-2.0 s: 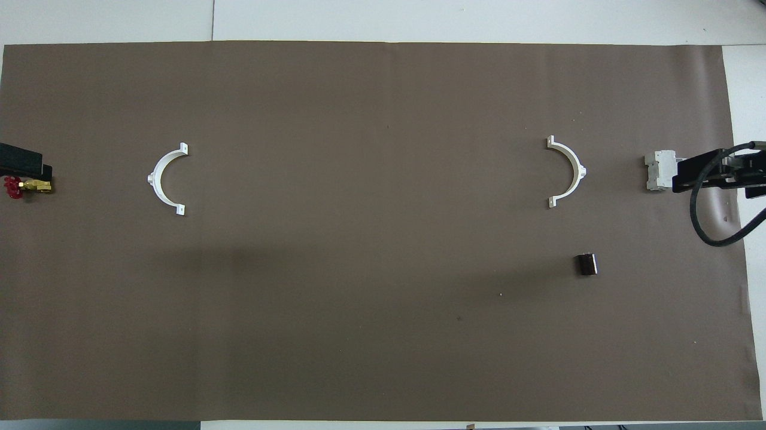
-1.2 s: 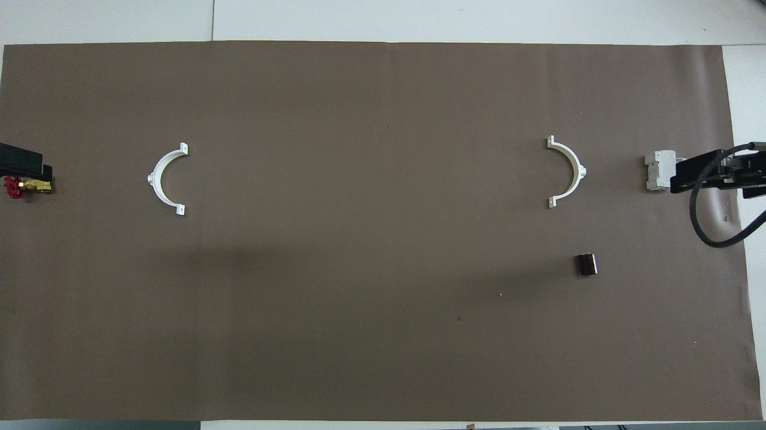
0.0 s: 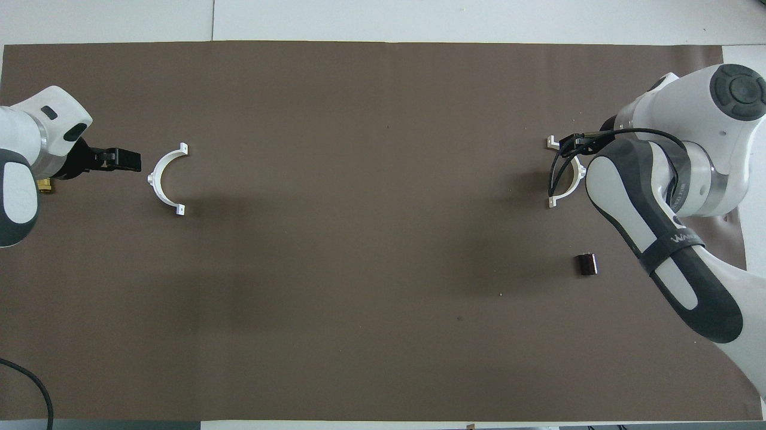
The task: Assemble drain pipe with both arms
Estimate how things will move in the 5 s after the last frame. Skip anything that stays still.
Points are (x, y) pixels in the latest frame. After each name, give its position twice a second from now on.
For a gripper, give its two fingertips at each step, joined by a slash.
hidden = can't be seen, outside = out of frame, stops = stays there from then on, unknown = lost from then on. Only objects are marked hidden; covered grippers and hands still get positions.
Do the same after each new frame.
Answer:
white half-ring pipe clamp: (168, 179) (168, 179) (168, 179) (169, 174) (161, 167) (150, 165) (145, 165) (145, 165) (146, 165) (148, 165) (207, 151)
white half-ring pipe clamp: (566, 171) (566, 171) (566, 171) (566, 171) (558, 171) (472, 161) (392, 171) (369, 182) (371, 188) stops
robot's left gripper: (136, 164)/(87, 165) (162, 167)/(119, 167) (170, 175)/(136, 175) (157, 173)/(148, 174) (148, 166)/(138, 167) (135, 165)/(125, 166) (130, 165)/(119, 166) (130, 165)/(119, 166) (131, 165)/(121, 166) (133, 165)/(122, 165) (187, 148)/(176, 147)
robot's right gripper: (603, 151)/(565, 152) (590, 161)/(562, 163) (590, 168)/(563, 170) (593, 170)/(569, 172) (582, 168)/(574, 169) (499, 154)/(489, 153) (403, 177)/(394, 176) (388, 187)/(378, 186) (389, 190)/(380, 190) (415, 172)/(373, 172) (596, 137)/(538, 138)

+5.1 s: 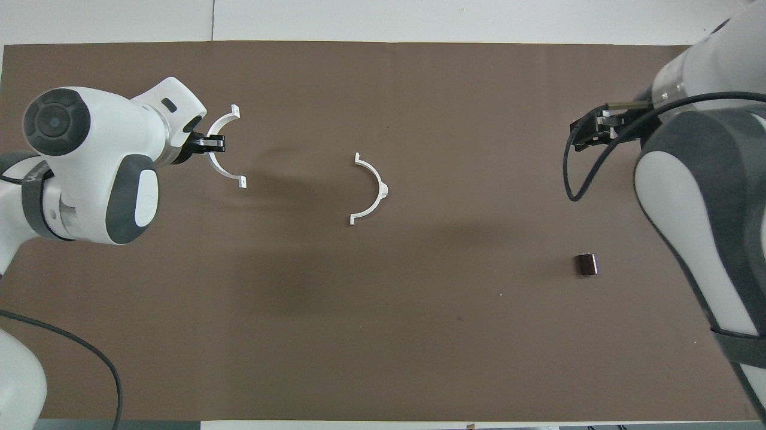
white half-ring pipe clamp: (225, 147) (298, 147) (319, 165) (329, 180) (335, 186) stops
robot's left gripper: (214, 144)/(203, 144) (289, 146)/(278, 146) (313, 164)/(303, 163) (321, 178)/(311, 177) (327, 182)/(318, 181) (329, 184)/(319, 182) (328, 185)/(319, 184) (339, 186)/(310, 182) (324, 166)/(283, 163) (225, 139)/(178, 143) (141, 137)/(88, 142)
robot's right gripper: (644, 143)/(583, 144) (704, 168)/(638, 164) (705, 184)/(637, 181) (716, 190)/(648, 186) (712, 188)/(645, 184) (714, 188)/(647, 184) (714, 188)/(647, 184) (716, 187)/(648, 183) (749, 188)/(678, 180) (753, 193)/(684, 183) (760, 195)/(691, 184)

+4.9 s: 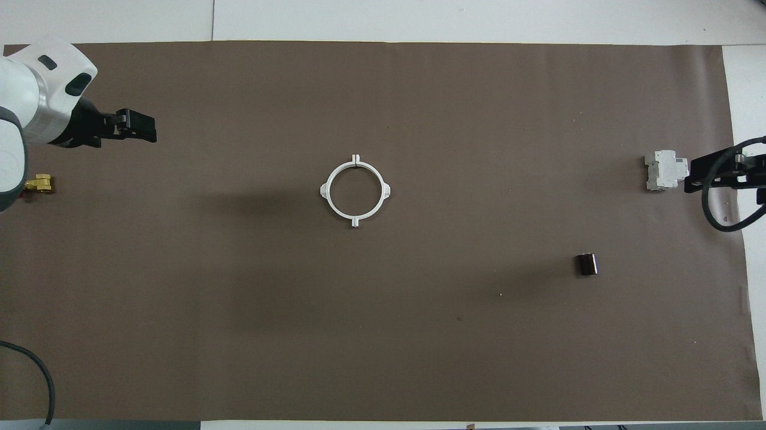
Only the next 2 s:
robot's left gripper: (149, 135)/(97, 140) (75, 145)/(17, 154) (44, 148)/outside (48, 153)/outside (41, 162)/outside

